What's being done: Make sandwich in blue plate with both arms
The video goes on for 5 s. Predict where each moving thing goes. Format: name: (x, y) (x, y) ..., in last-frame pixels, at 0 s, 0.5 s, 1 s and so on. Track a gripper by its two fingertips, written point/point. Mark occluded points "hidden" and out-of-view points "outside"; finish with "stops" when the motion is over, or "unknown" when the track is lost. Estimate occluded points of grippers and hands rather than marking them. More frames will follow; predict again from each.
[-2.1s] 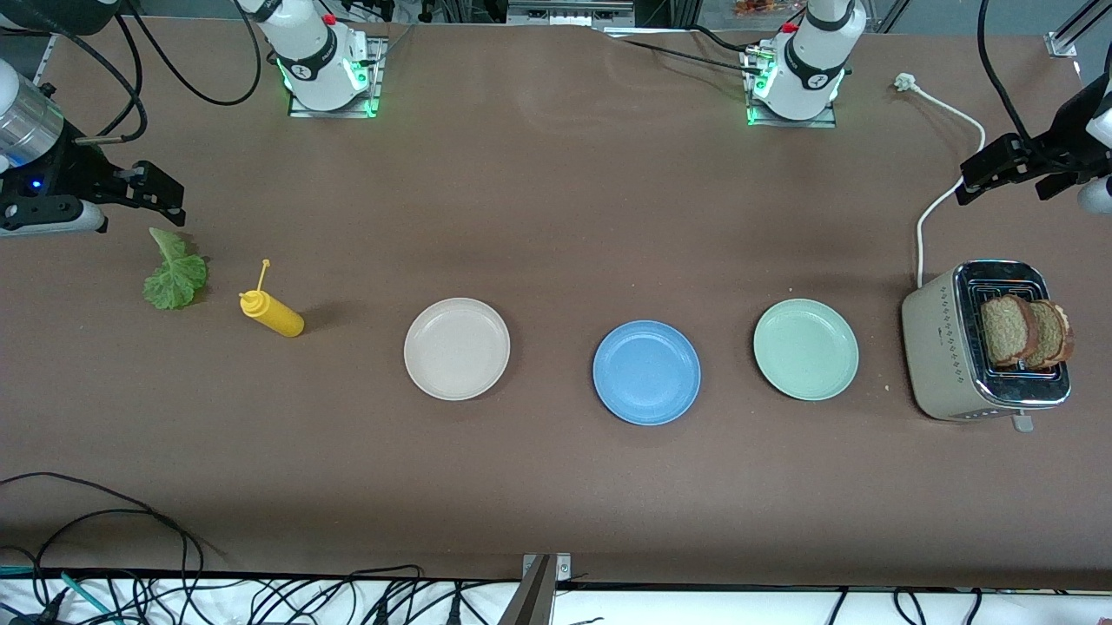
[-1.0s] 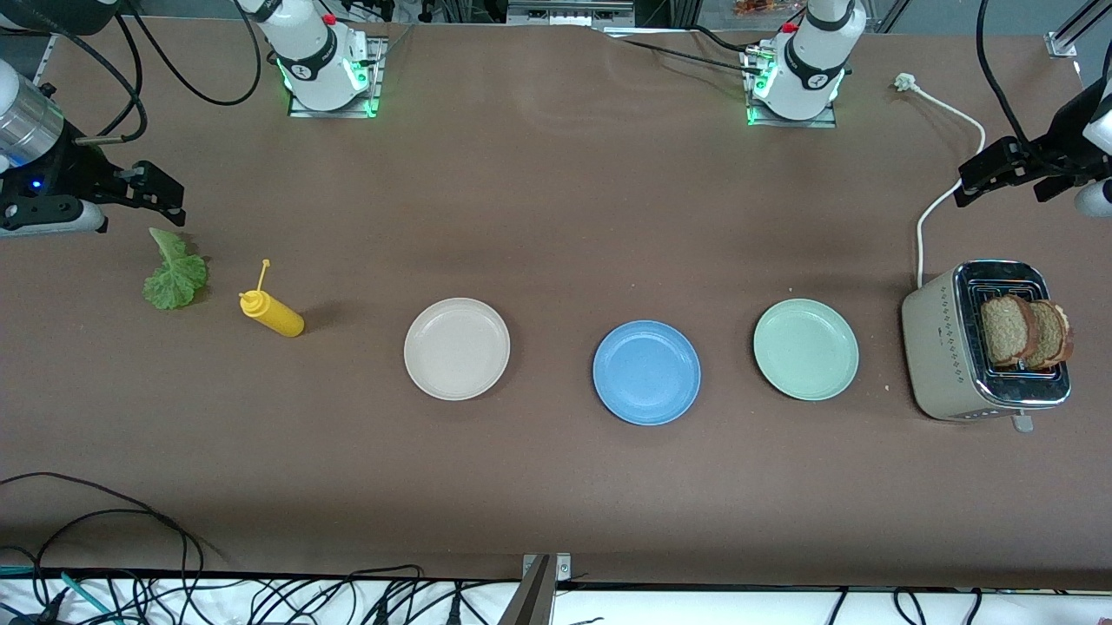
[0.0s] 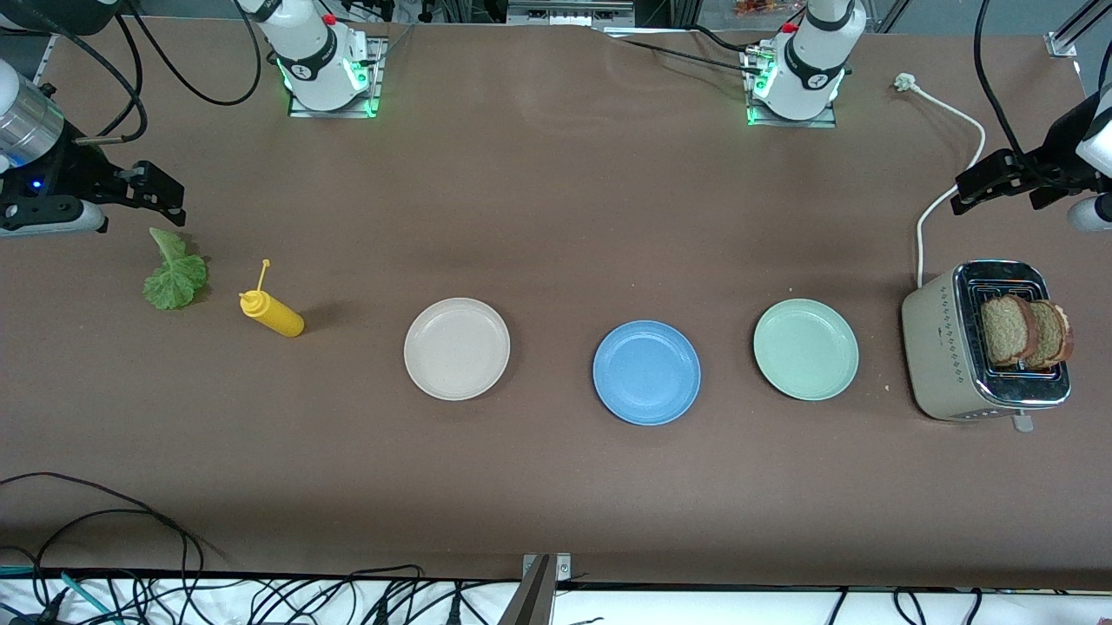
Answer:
robot's left gripper: (956, 207)/(1029, 202) (955, 209)/(1028, 204) (963, 209)/(1036, 203) (979, 193)/(1058, 187) (990, 189)/(1070, 183) (994, 178)/(1074, 172) (962, 137)/(1042, 137) (951, 149)/(1039, 146) (978, 205)/(1056, 198) (958, 259)/(1024, 251) (956, 288)/(1018, 280)

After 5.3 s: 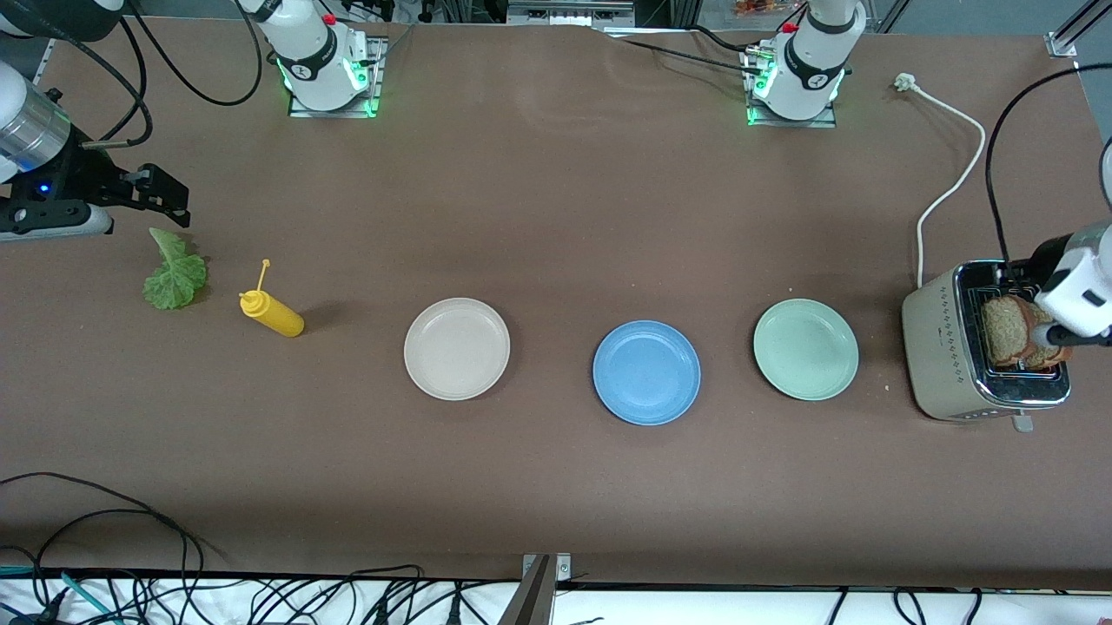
slice of brown bread: (1001, 332) (1001, 332) (1001, 332) (1001, 332) (1001, 332) (999, 332) (1004, 331) (1019, 328) (1017, 307) (988, 297) (874, 307)
robot's left gripper: (969, 278)/(1034, 272) (993, 267)/(1058, 264) (990, 276)/(1052, 276) (987, 294)/(1047, 295) (986, 302)/(1037, 304) (996, 305)/(1023, 307) (1011, 309)/(1019, 309) (1041, 301)/(1048, 301) (1044, 276)/(1050, 277) (1017, 263)/(1022, 265) (902, 278)/(904, 280)

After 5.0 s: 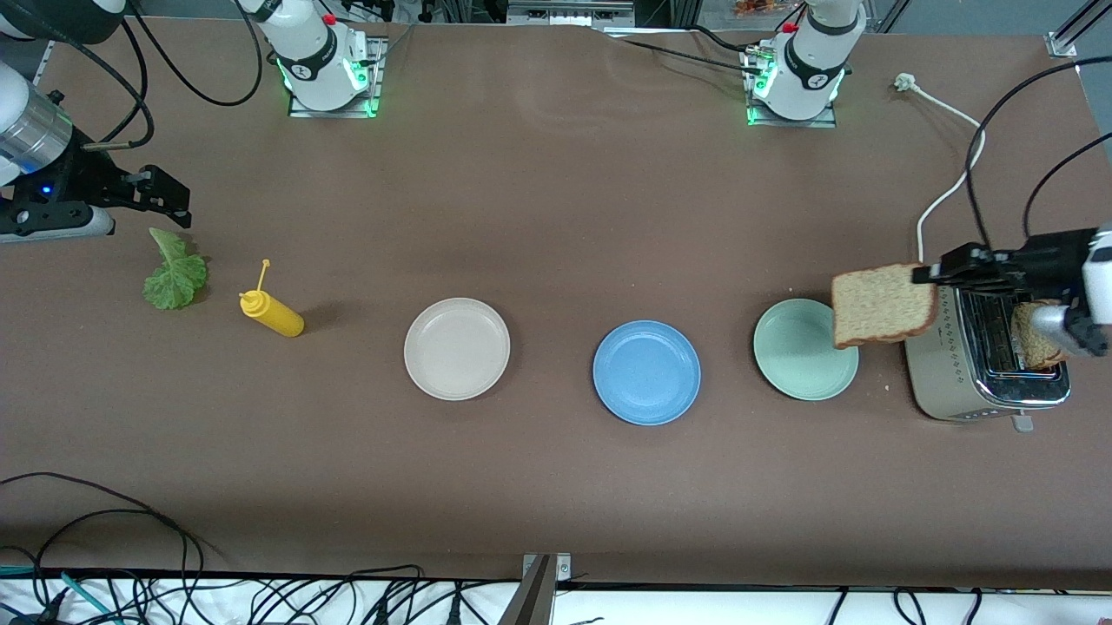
slice of brown bread: (883, 304) (784, 336) (706, 368) (665, 373) (645, 372) (643, 368) (647, 370) stops
robot's left gripper: (911, 276)/(913, 278) (810, 308)/(813, 310) (732, 349)/(734, 349) (686, 352)/(689, 352) (665, 349)/(668, 350) (663, 346)/(665, 347) (662, 348)/(674, 351) (699, 365)/(721, 371) (745, 372)/(774, 384) (810, 347)/(855, 365) (873, 288)/(931, 309)
robot's right gripper: (115, 229)/(185, 223) (116, 230)/(186, 224) (117, 230)/(186, 224) (117, 230)/(186, 225) (117, 230)/(186, 225) (117, 230)/(186, 225) (117, 230)/(186, 225) (117, 230)/(186, 225) (117, 230)/(186, 225) (102, 234)/(170, 229) (75, 244)/(140, 238)

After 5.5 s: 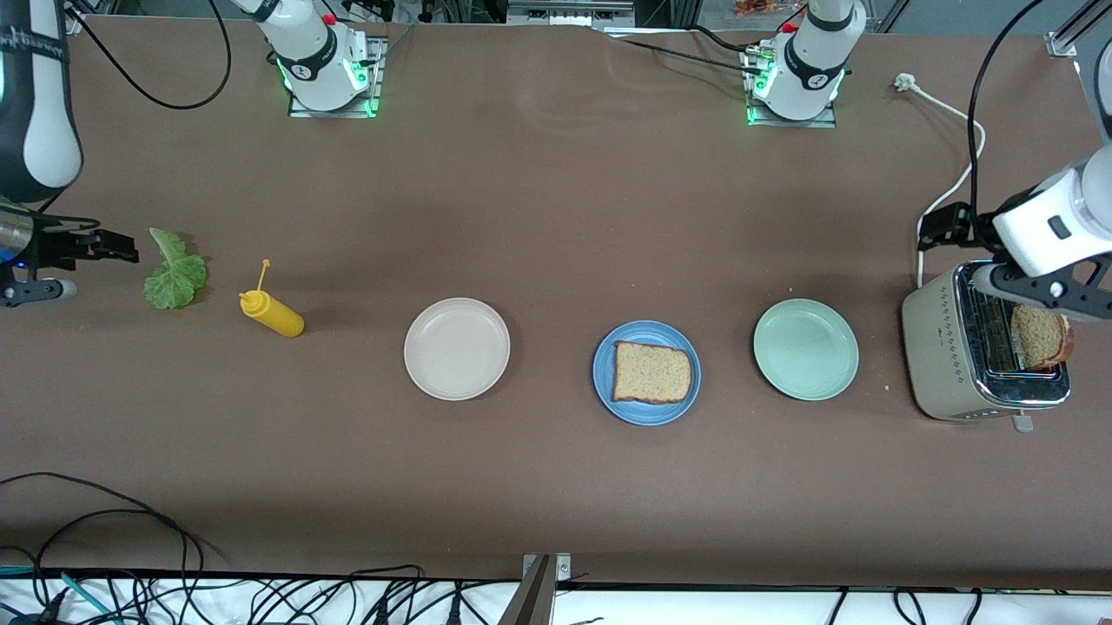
green lettuce leaf: (175, 273) (175, 273) (175, 273) (175, 275) (175, 279) (174, 282) (172, 284) (169, 286) (288, 297) (426, 316) (547, 332)
robot's left gripper: (923, 243)/(991, 263) (923, 202)/(993, 211) (915, 208)/(984, 213) (908, 209)/(979, 214) (911, 214)/(982, 217) (908, 215)/(980, 219) (900, 214)/(970, 220) (908, 213)/(978, 220) (920, 215)/(992, 220) (930, 215)/(1004, 219) (910, 224)/(982, 224)
robot's right gripper: (75, 264)/(133, 257) (119, 257)/(167, 248) (138, 262)/(181, 250) (148, 252)/(185, 242) (167, 247)/(173, 246) (160, 251)/(162, 250) (127, 250)/(129, 249) (165, 240)/(167, 239) (283, 248)/(285, 247) (432, 286)/(434, 285) (533, 307)/(535, 306)

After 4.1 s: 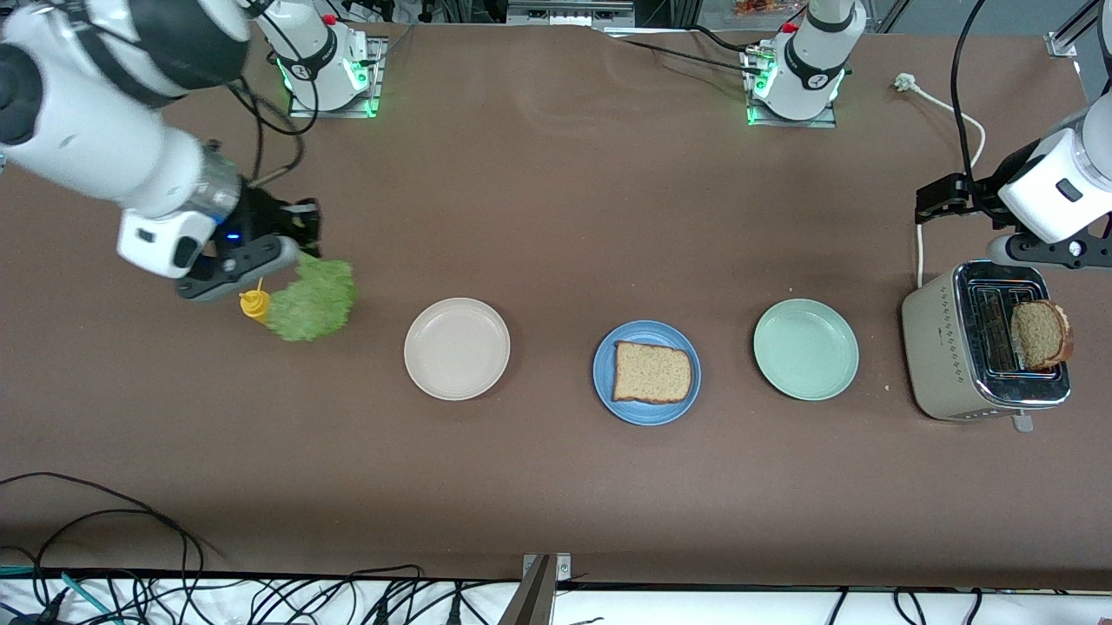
green lettuce leaf: (313, 299) (454, 320) (560, 332) (619, 332) (635, 342) (637, 355) (639, 367) (635, 374) stops
robot's left gripper: (920, 215)/(992, 220) (930, 215)/(1004, 219) (908, 216)/(980, 216) (914, 207)/(986, 206) (928, 210)/(1000, 207) (929, 211)/(1001, 207) (940, 217)/(1010, 211) (946, 221)/(1015, 215) stops
robot's right gripper: (313, 255)/(315, 254) (461, 292)/(463, 290) (545, 307)/(548, 306) (604, 305)/(606, 304) (618, 327)/(620, 326) (619, 350)/(621, 349) (617, 352)/(618, 351) (614, 355)/(618, 353) (602, 362)/(632, 341) (598, 364)/(636, 339) (571, 343)/(619, 322)

